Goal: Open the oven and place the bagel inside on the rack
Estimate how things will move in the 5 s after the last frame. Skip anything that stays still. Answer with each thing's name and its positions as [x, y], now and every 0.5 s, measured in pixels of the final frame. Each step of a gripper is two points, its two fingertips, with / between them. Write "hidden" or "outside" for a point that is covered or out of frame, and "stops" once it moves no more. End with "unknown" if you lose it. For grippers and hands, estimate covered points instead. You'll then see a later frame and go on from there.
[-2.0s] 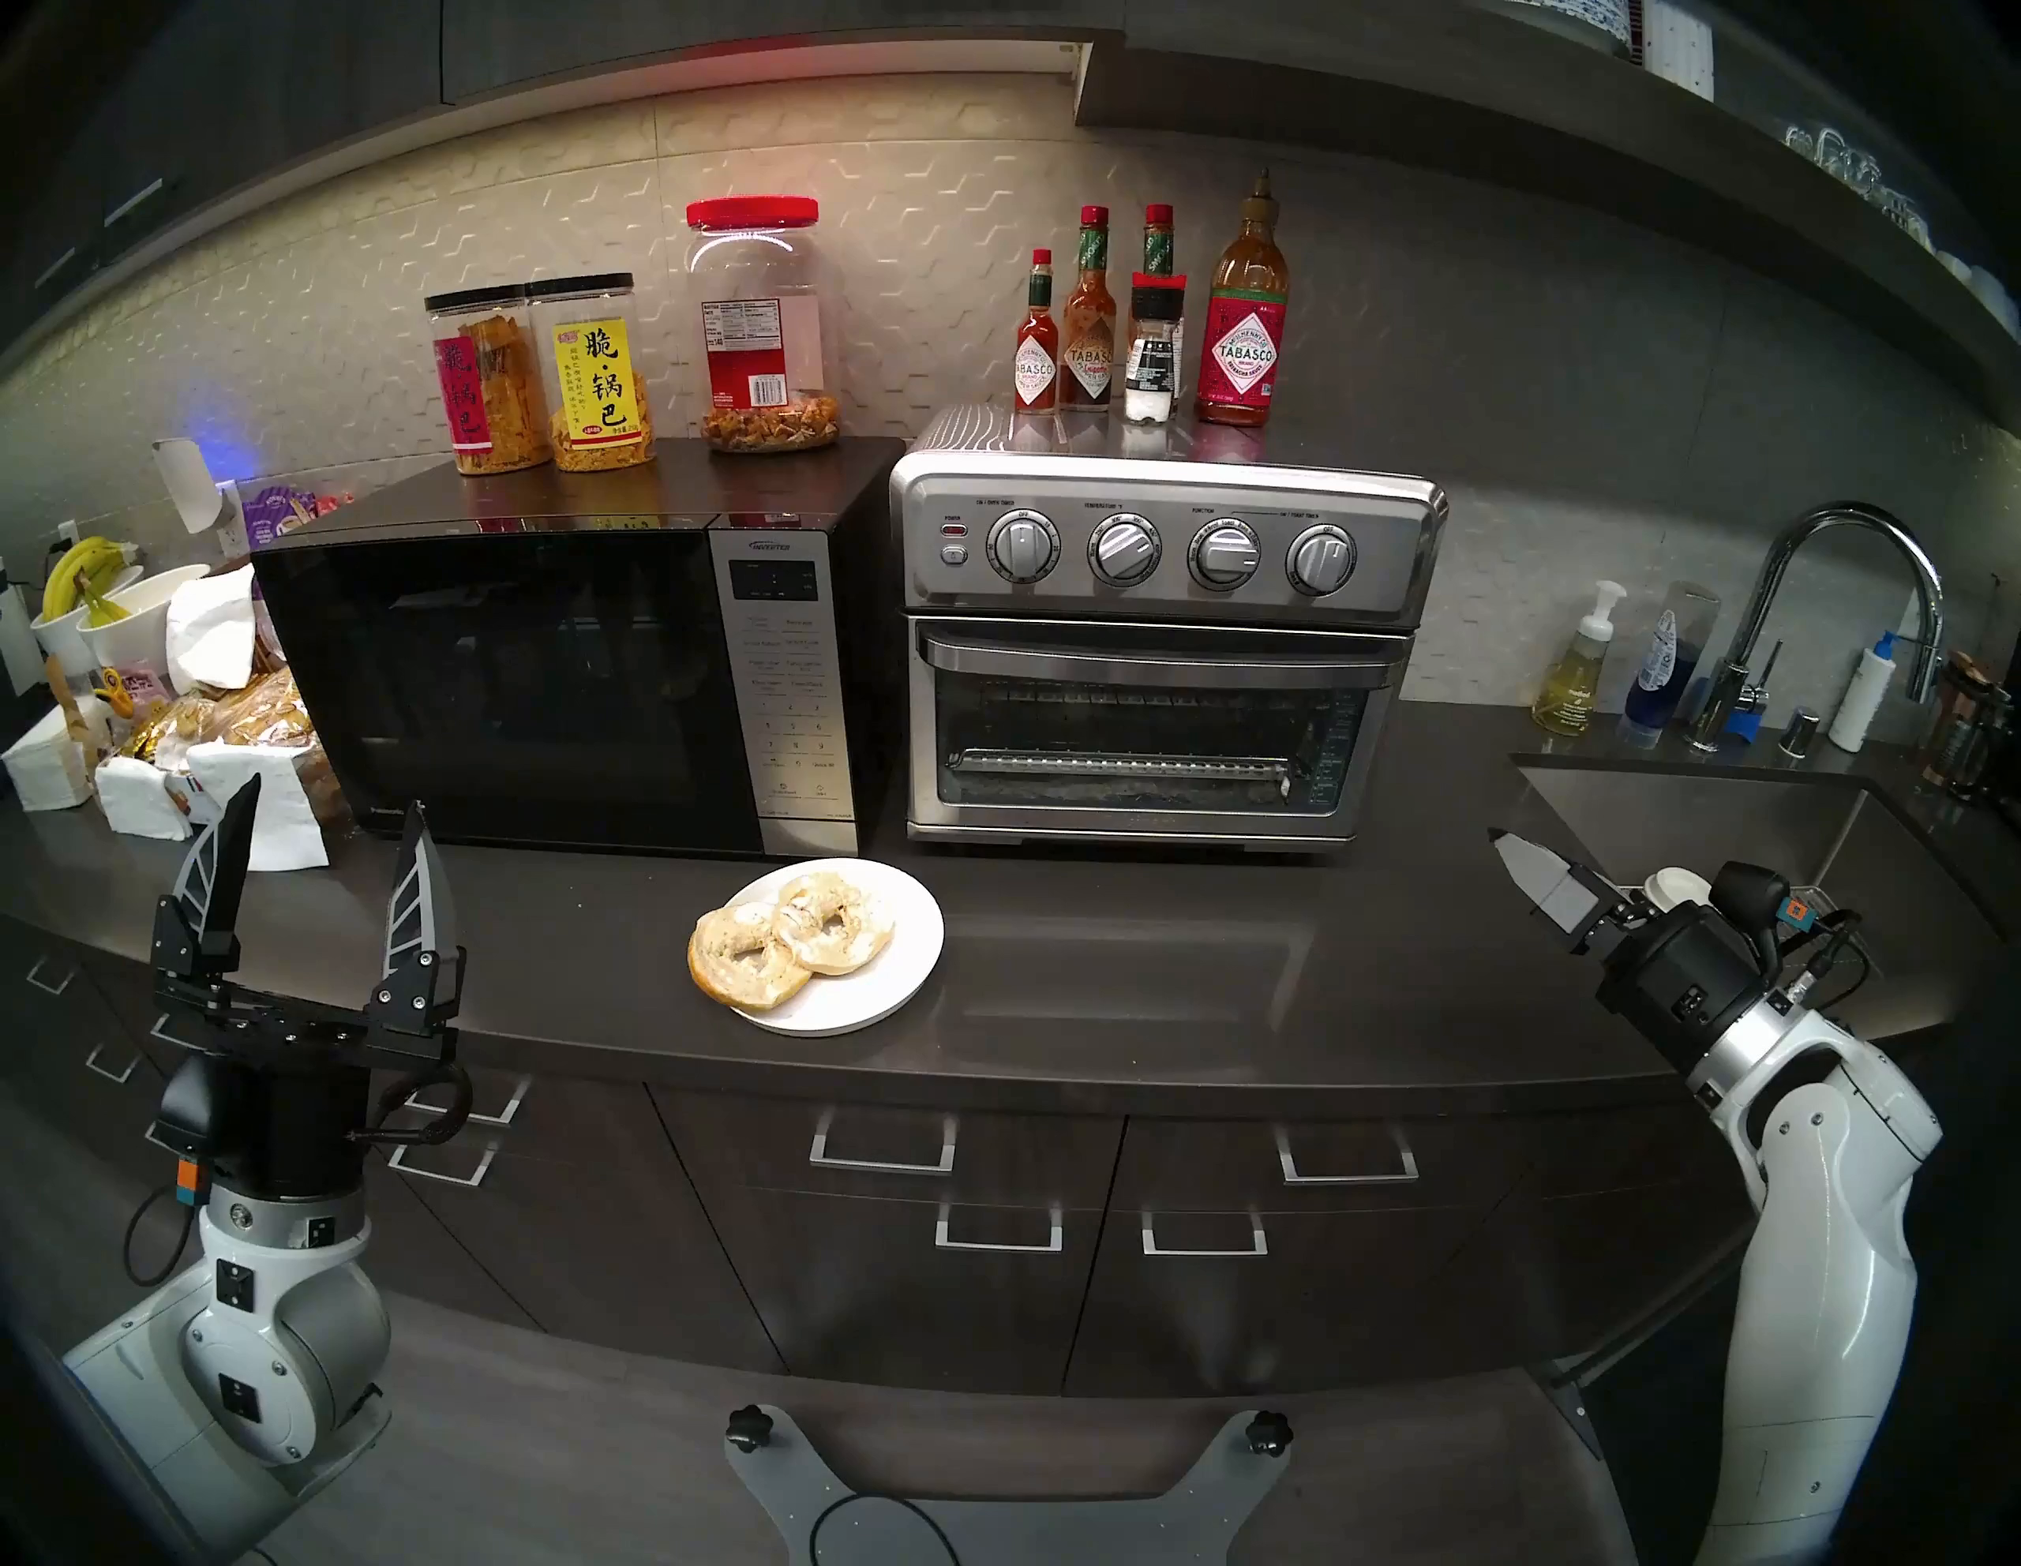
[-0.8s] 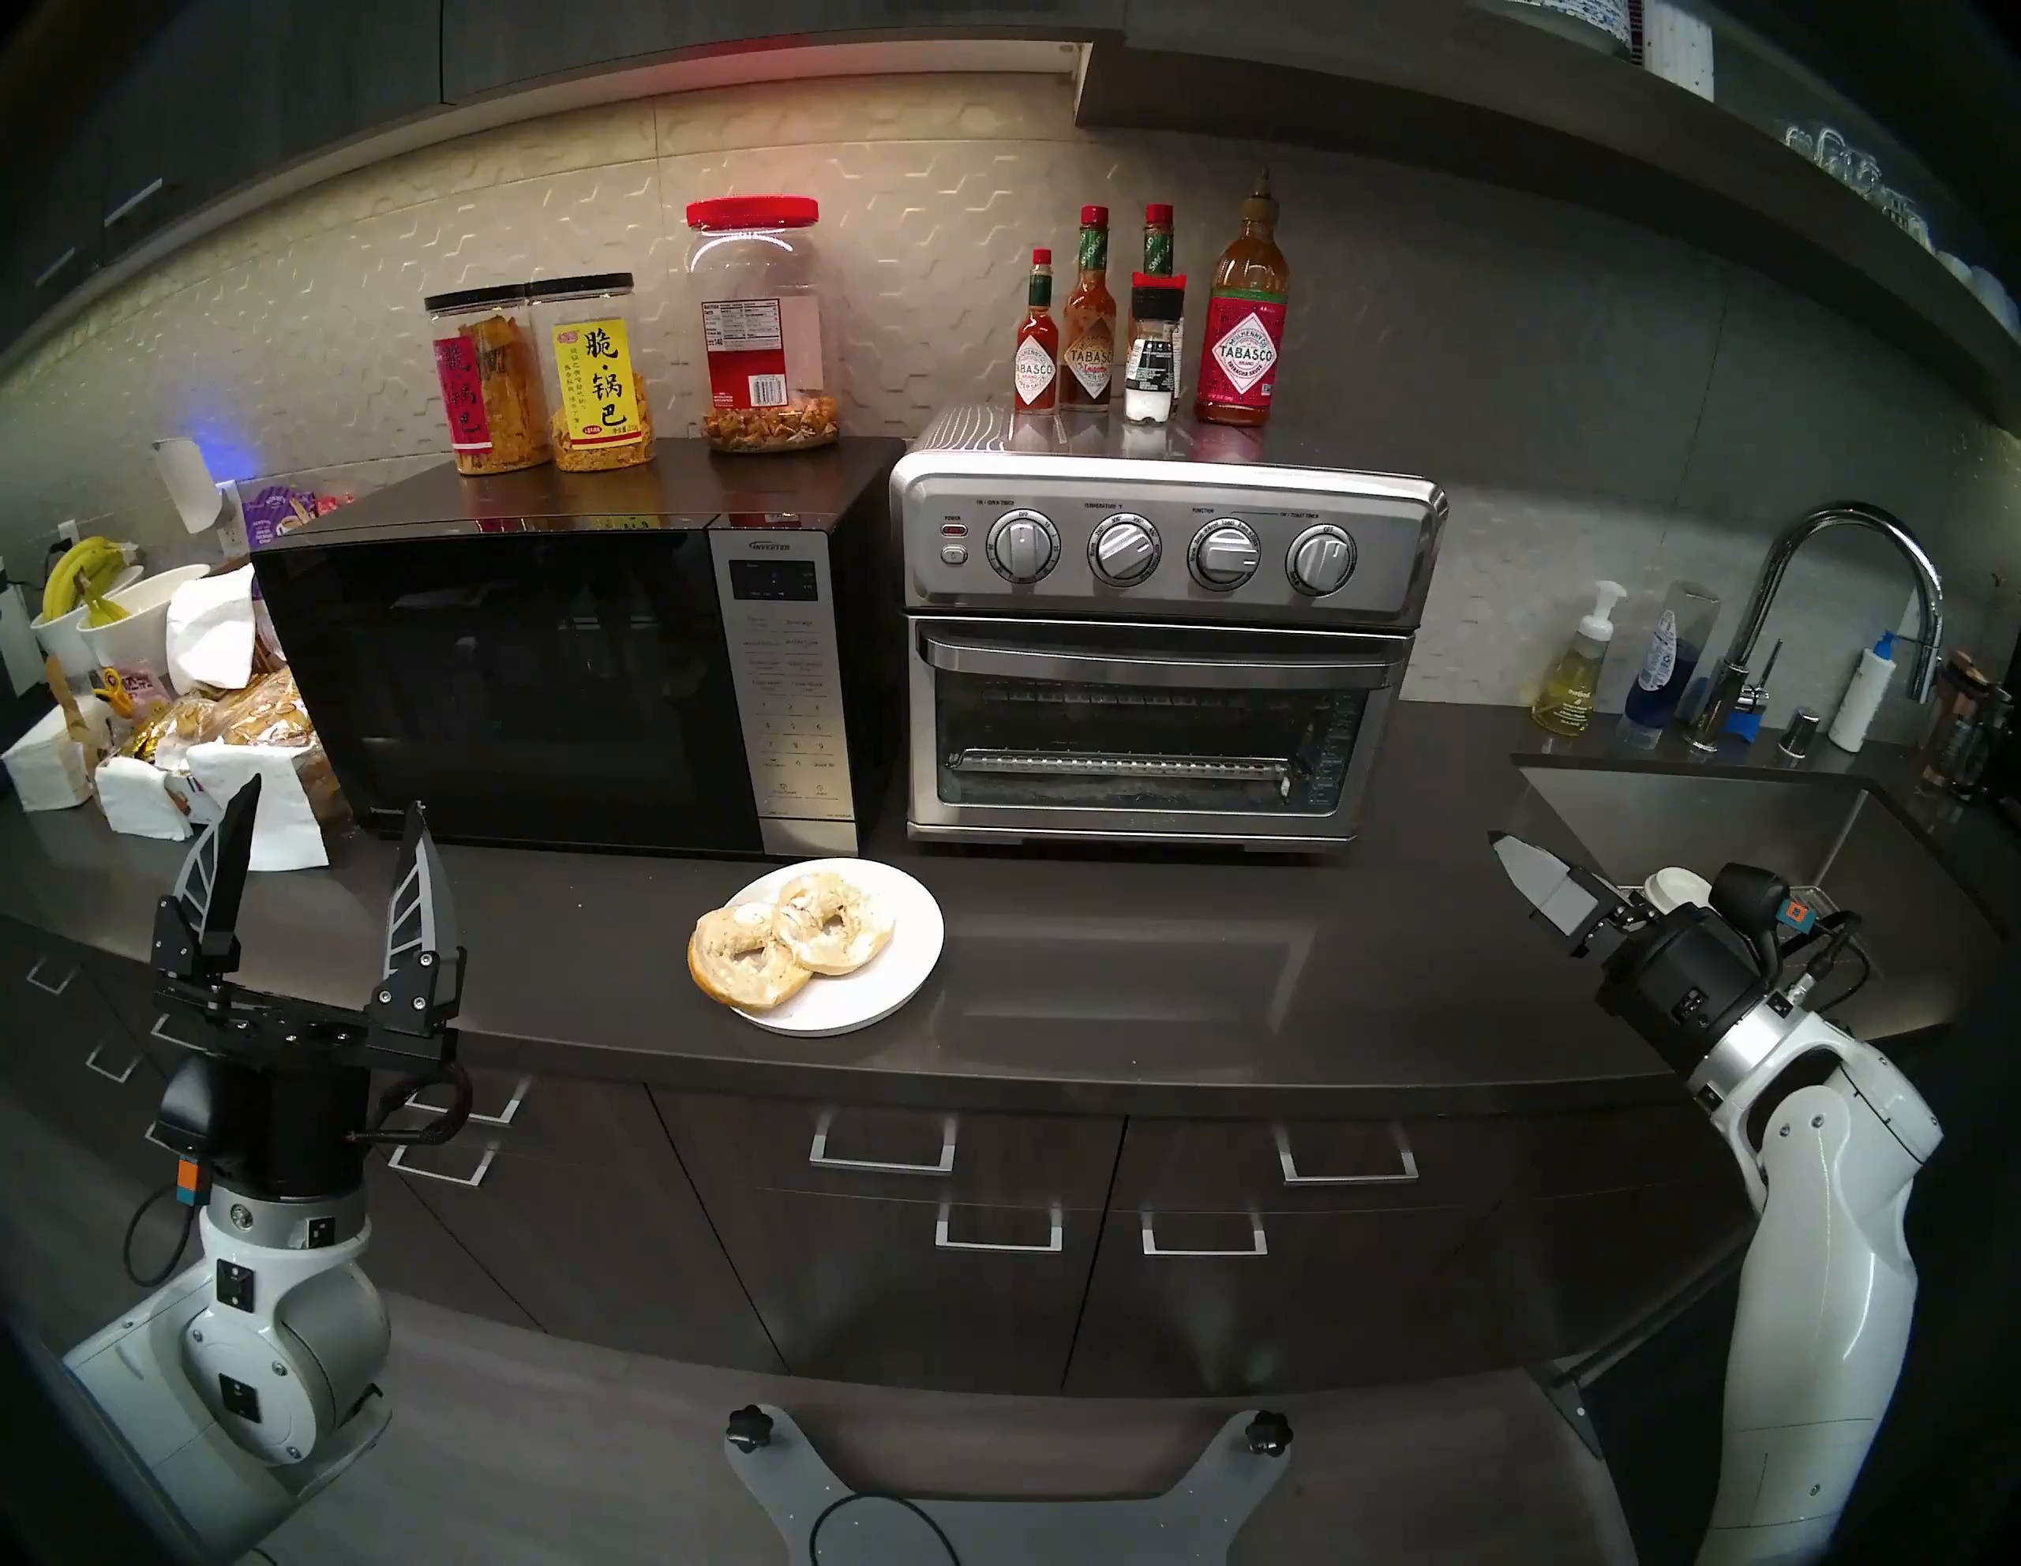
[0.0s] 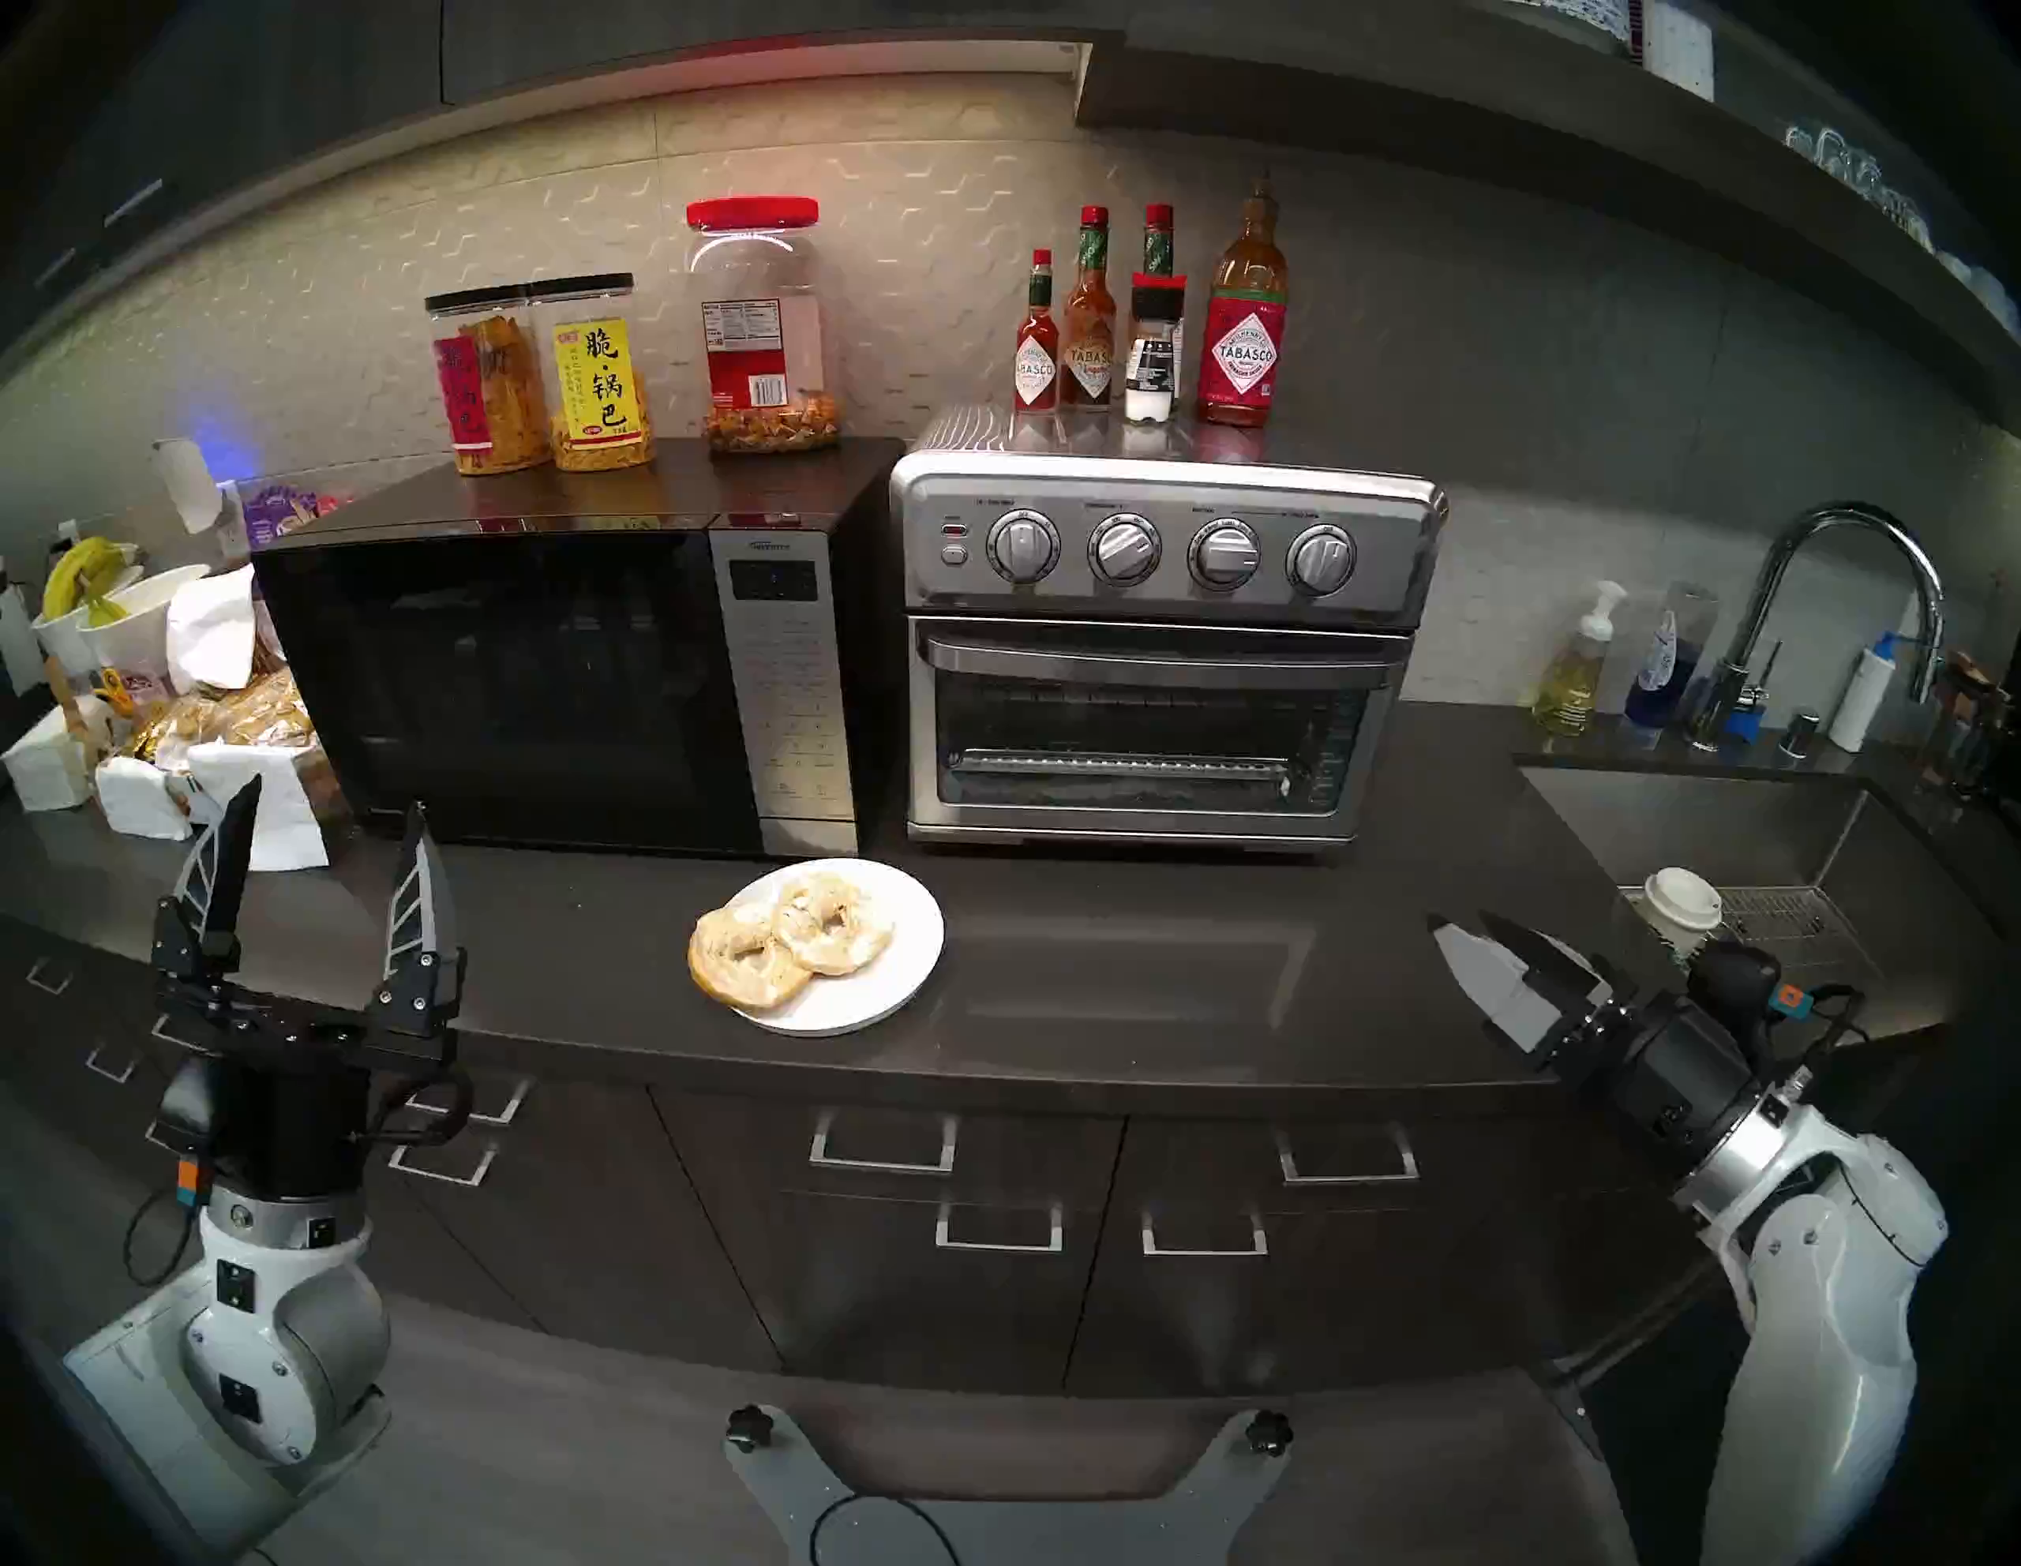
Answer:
robot's right gripper: [1483, 922]/[1433, 925] [1432, 933]/[1371, 942] [1393, 928]/[1325, 942] [1359, 934]/[1288, 959] [1336, 937]/[1263, 969] [1296, 916]/[1219, 947] [1247, 893]/[1167, 933] [1205, 897]/[1122, 946] [1115, 913]/[1025, 974] [1034, 911]/[943, 982] [996, 891]/[912, 963]

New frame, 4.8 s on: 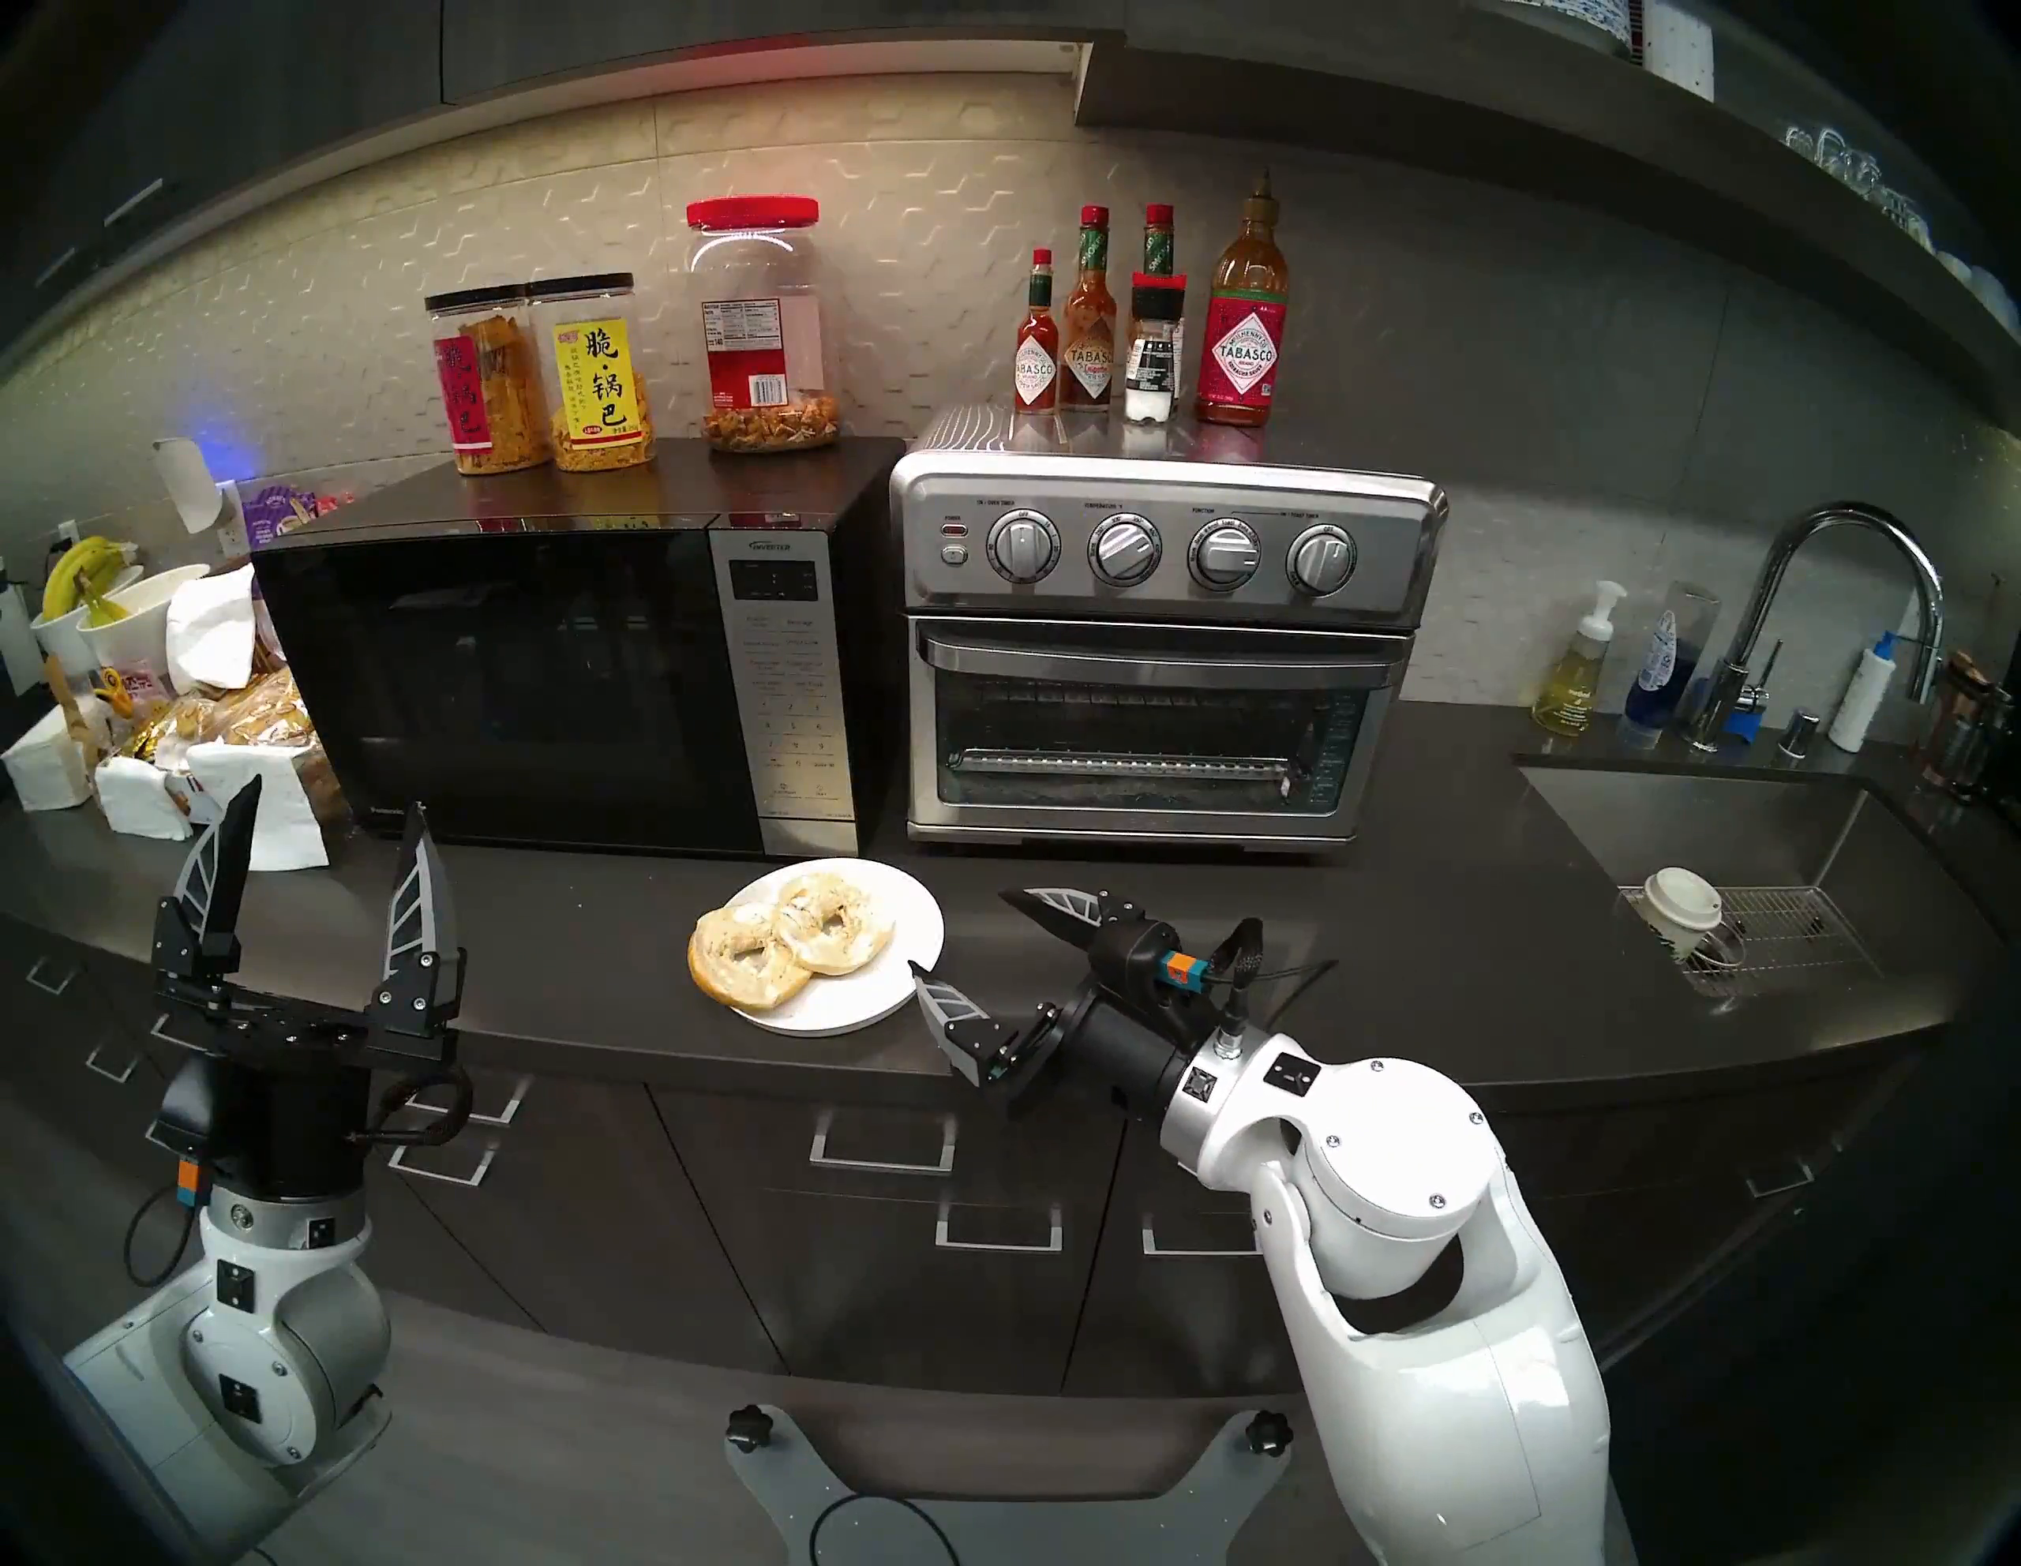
robot's right gripper: [1007, 902]/[919, 972] [979, 875]/[902, 962] [958, 888]/[886, 986] [928, 882]/[859, 983] [932, 891]/[860, 984] [935, 883]/[859, 974] [889, 913]/[808, 1009] [865, 922]/[784, 1015] [866, 895]/[787, 987] [866, 906]/[790, 997] [849, 922]/[772, 1012]

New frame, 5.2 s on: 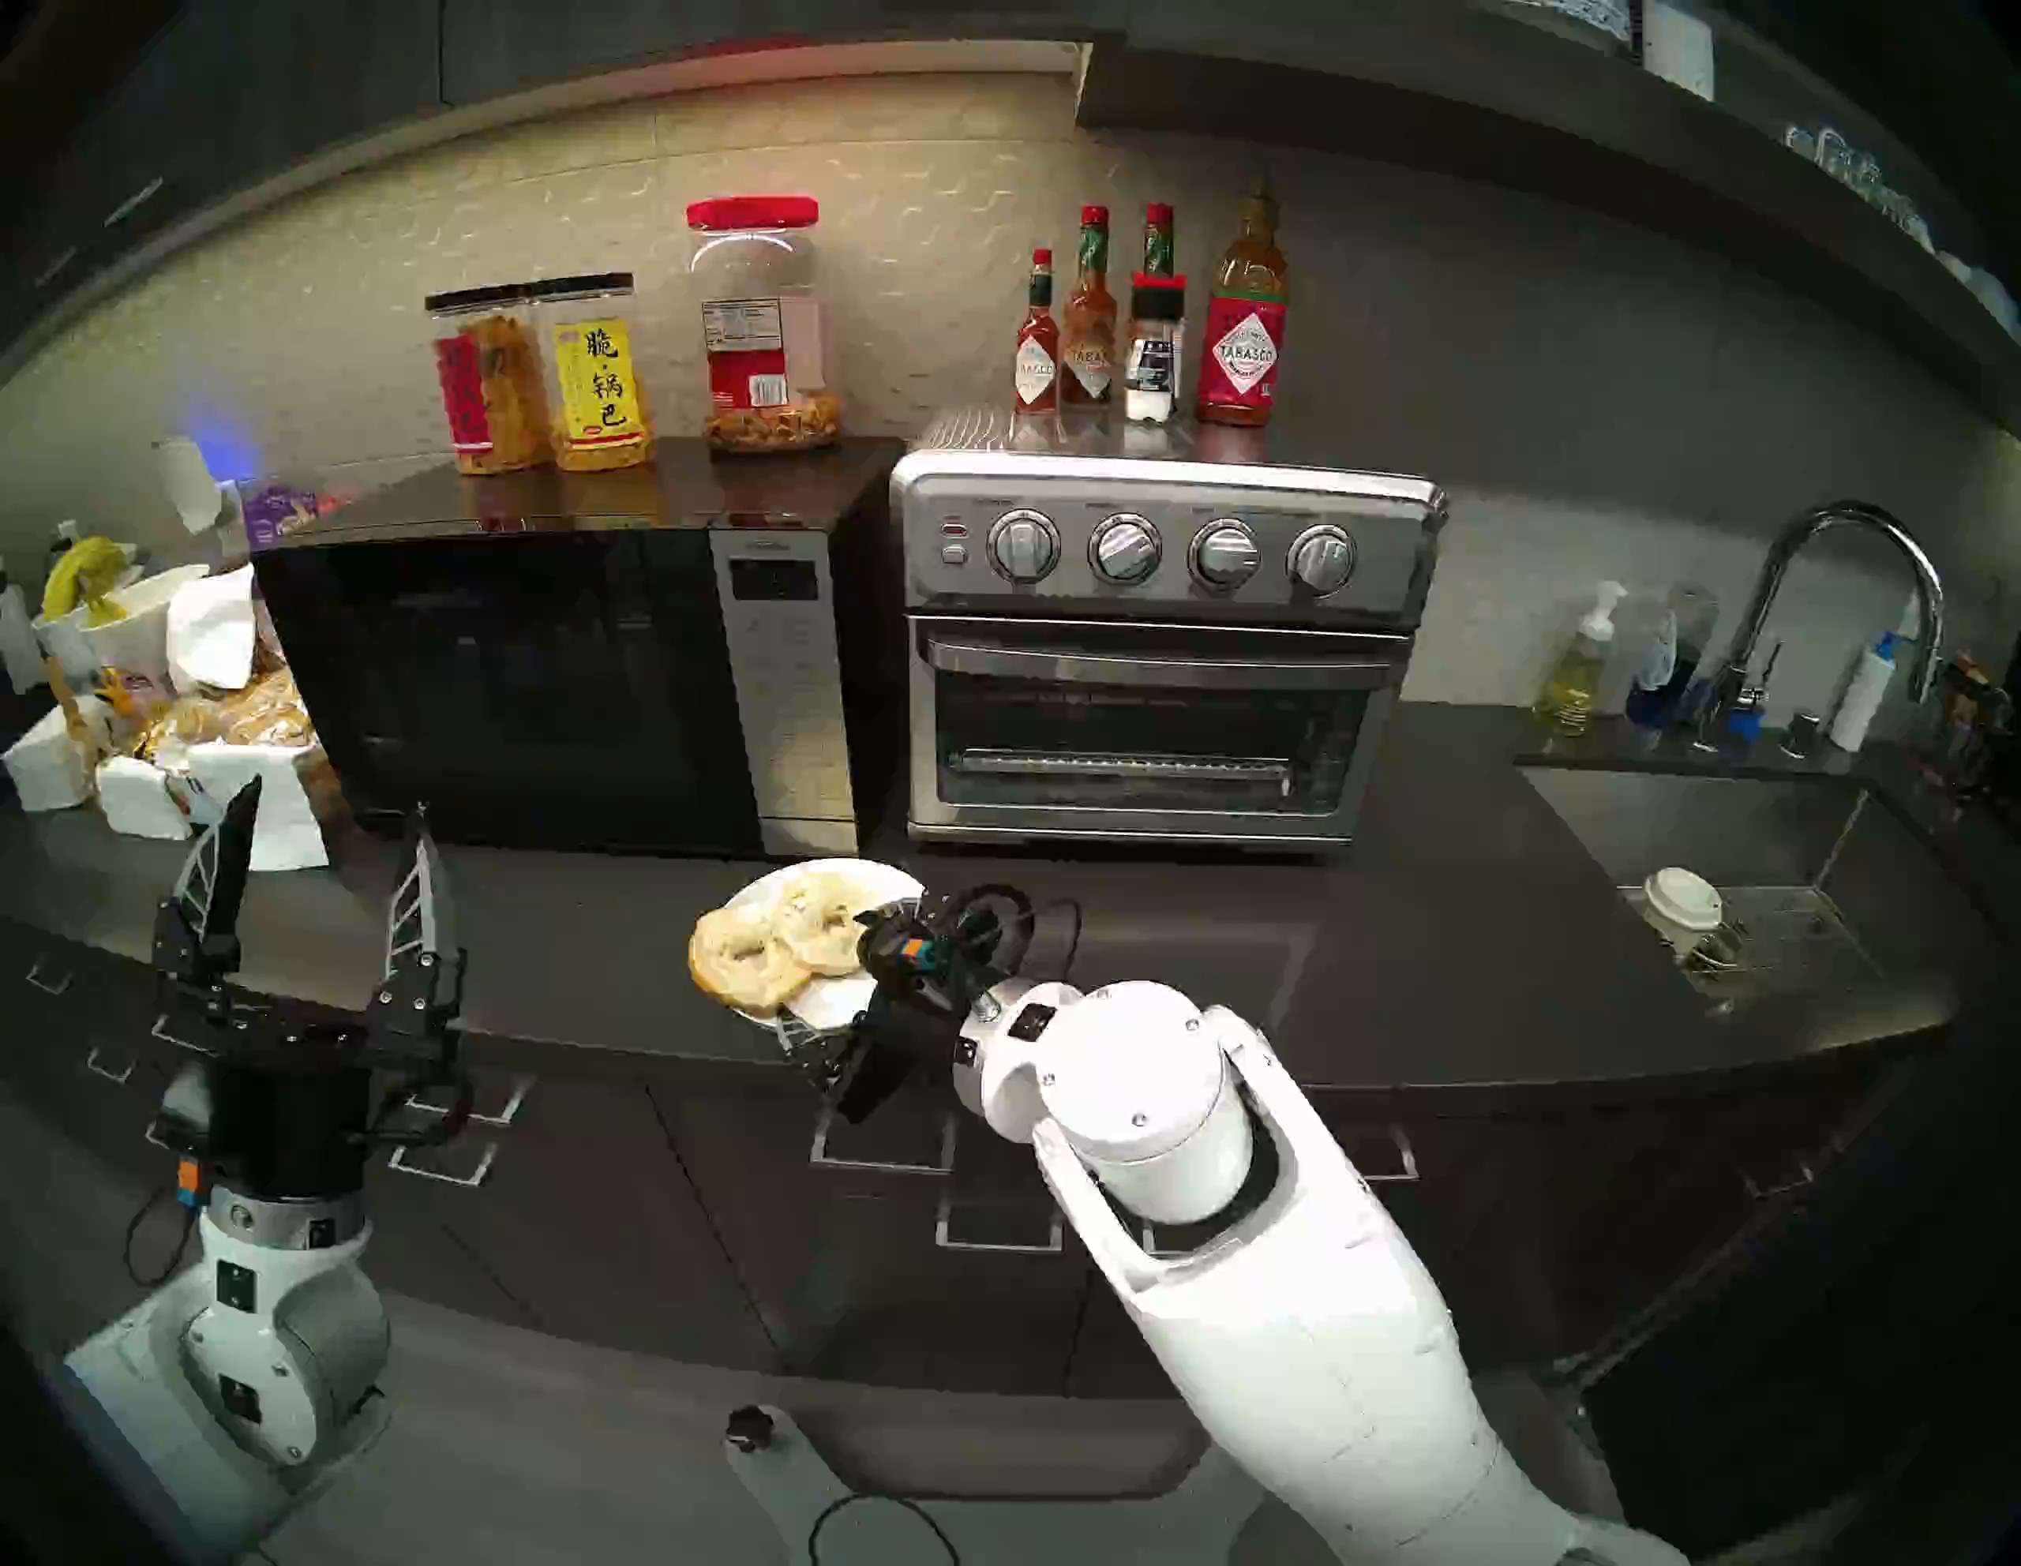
bagel half: [830, 922] [830, 922] [830, 922] [830, 922] [830, 922] [827, 923] [824, 924] [824, 920] [834, 911] [851, 906] [873, 907]
robot's right gripper: [860, 924]/[785, 1011] [870, 891]/[798, 977] [864, 890]/[800, 978] [868, 892]/[807, 980] [867, 880]/[804, 964] [851, 886]/[788, 971] [844, 886]/[781, 971] [857, 875]/[793, 956] [854, 874]/[791, 954] [828, 917]/[820, 928] [895, 909]/[890, 916]

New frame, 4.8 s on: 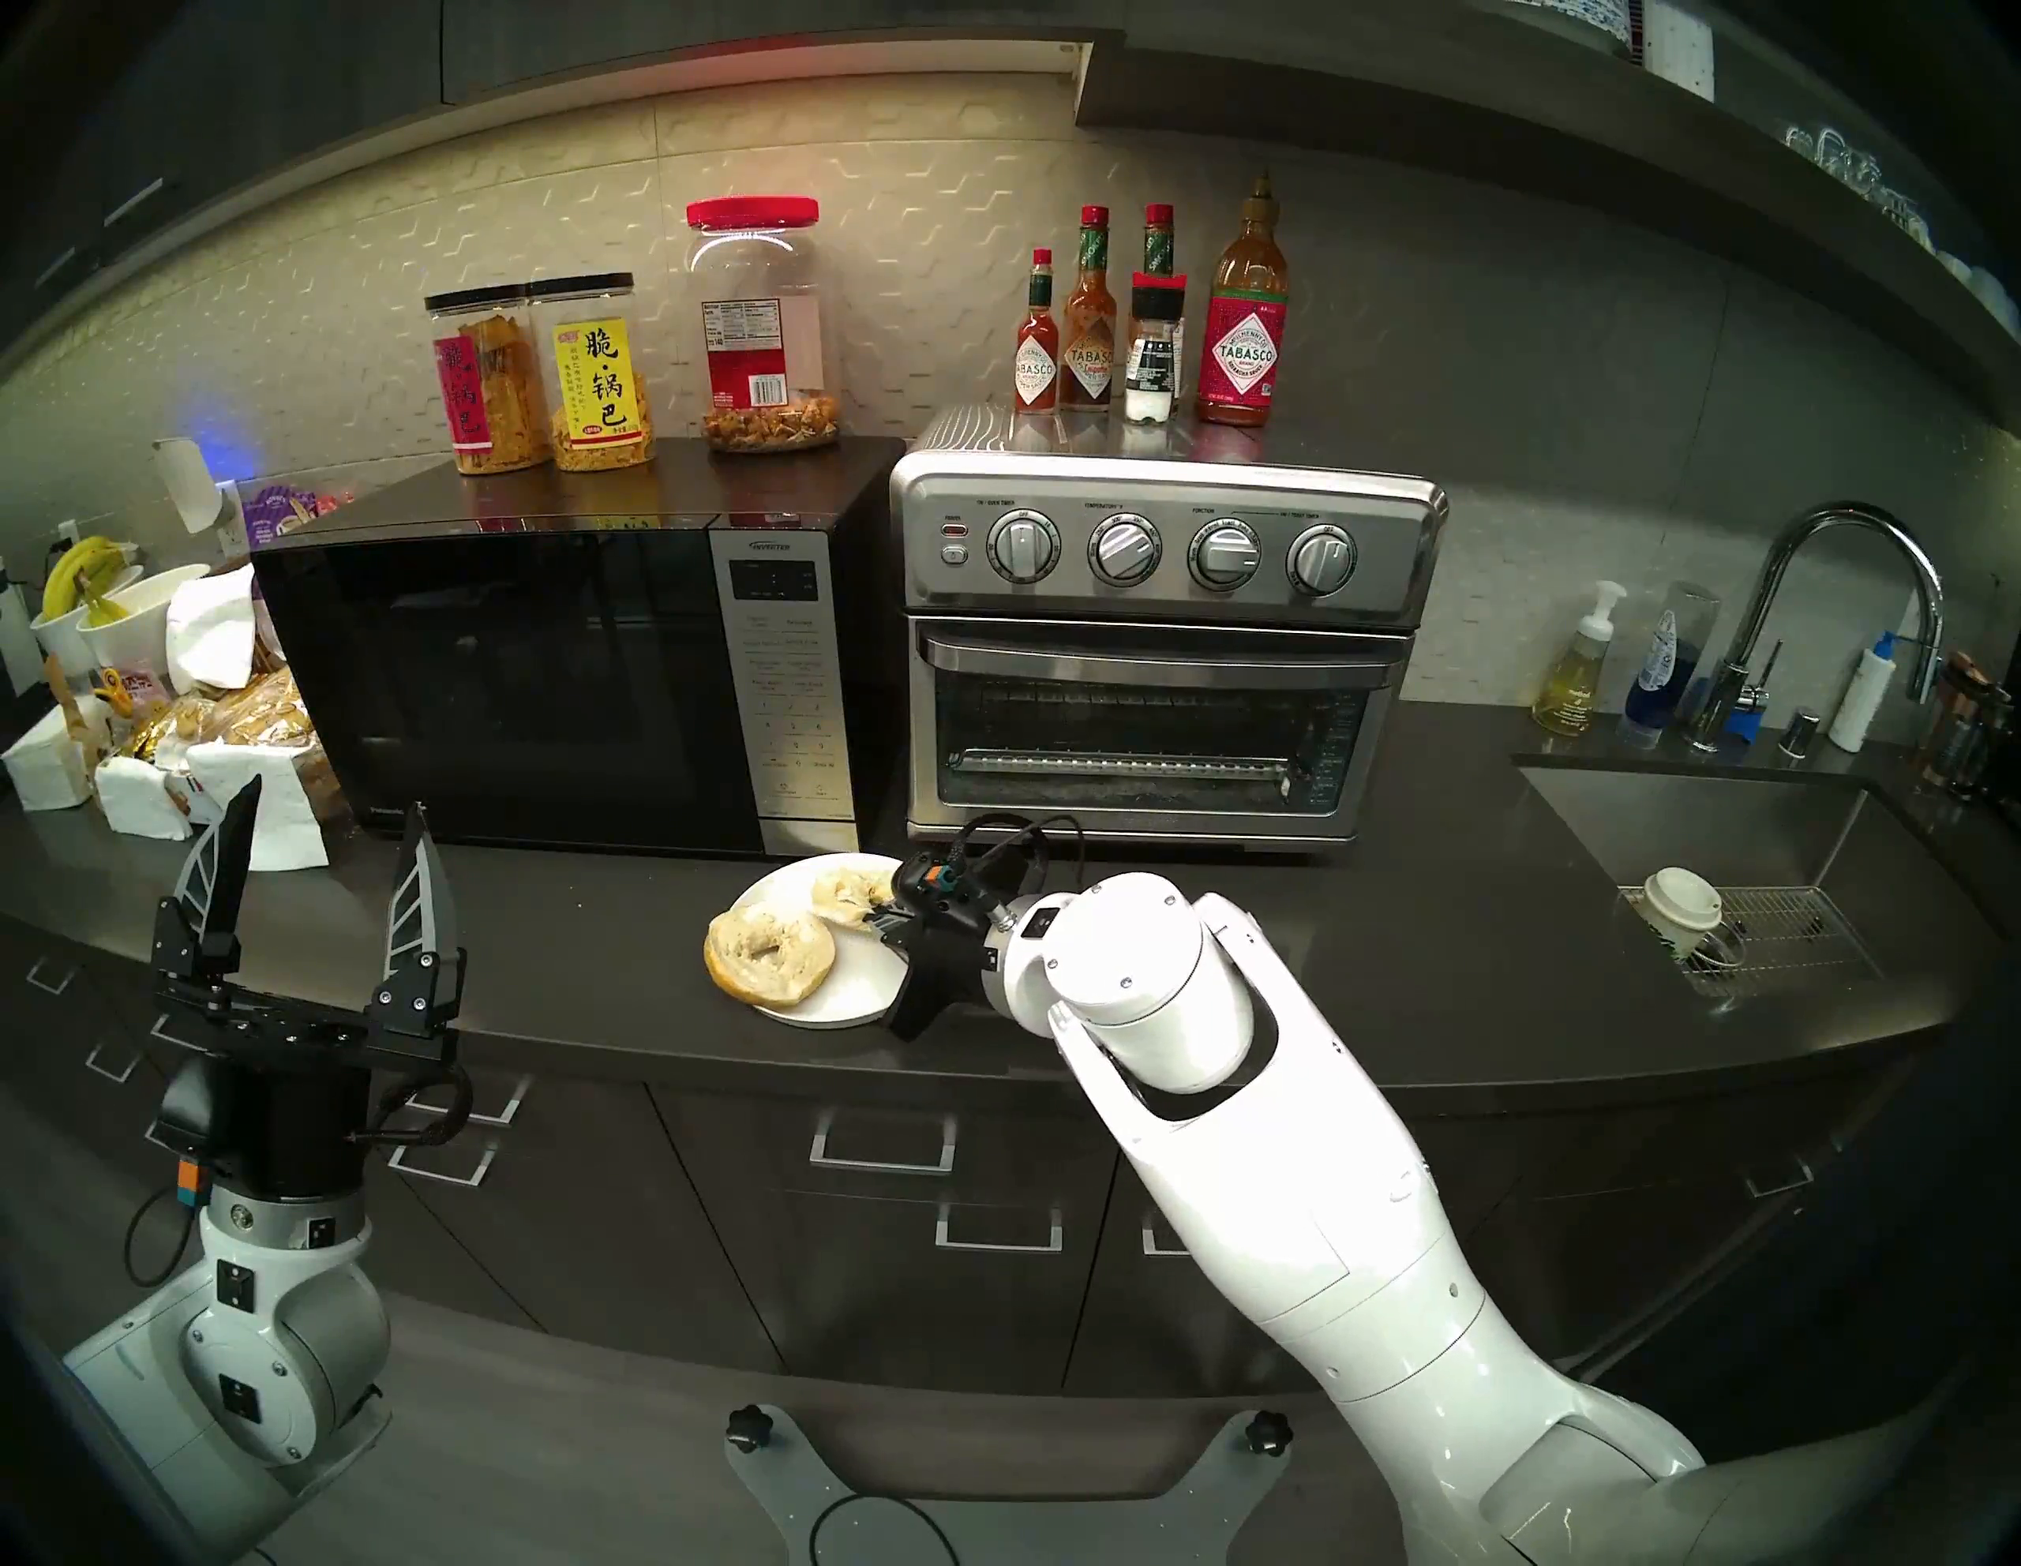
robot's right gripper: [872, 915]/[867, 922] [929, 905]/[923, 912] [952, 865]/[891, 947] [945, 874]/[878, 964] [901, 926]/[830, 1025] [853, 962]/[783, 1065] [829, 970]/[761, 1070] [824, 942]/[753, 1037] [823, 937]/[754, 1031] [817, 943]/[751, 1037] [804, 953]/[749, 1031]

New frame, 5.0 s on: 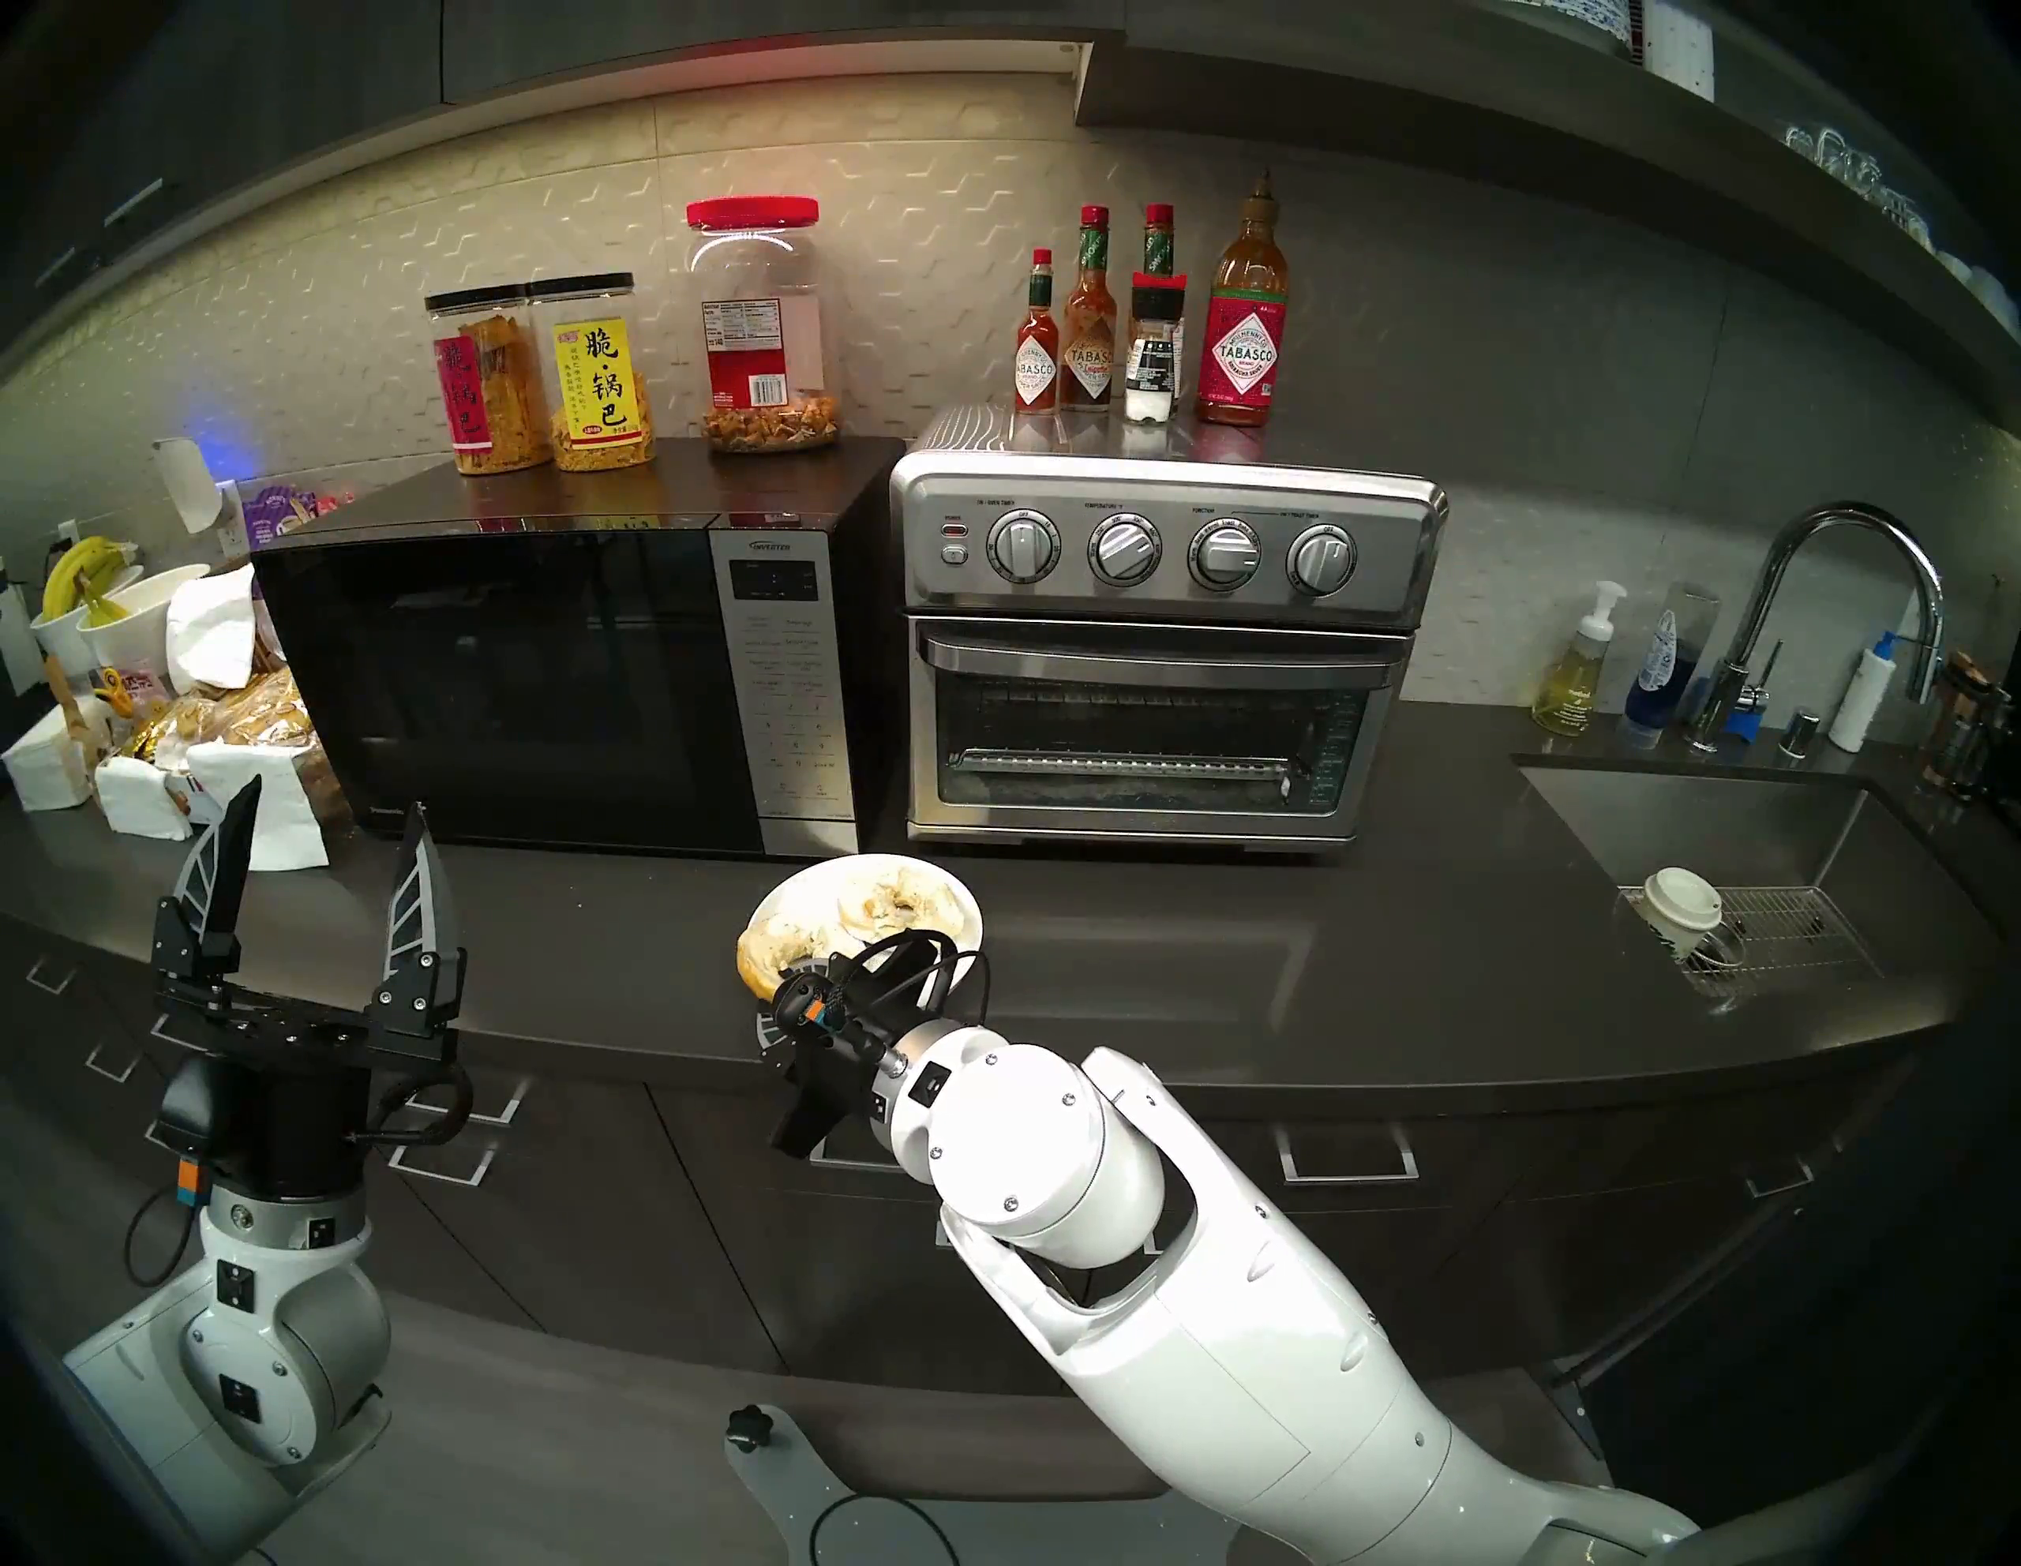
bagel half: [802, 963] [802, 963] [802, 963] [792, 958] [786, 939] [784, 924] [788, 934] [789, 938] [799, 923] stops
robot's right gripper: [806, 951]/[747, 1034] [788, 972]/[761, 1011] [800, 954]/[737, 1045] [791, 954]/[741, 1022] [769, 953]/[752, 976] [779, 933]/[760, 955] [794, 938]/[773, 957] [784, 954]/[762, 970] [790, 933]/[768, 945] stops

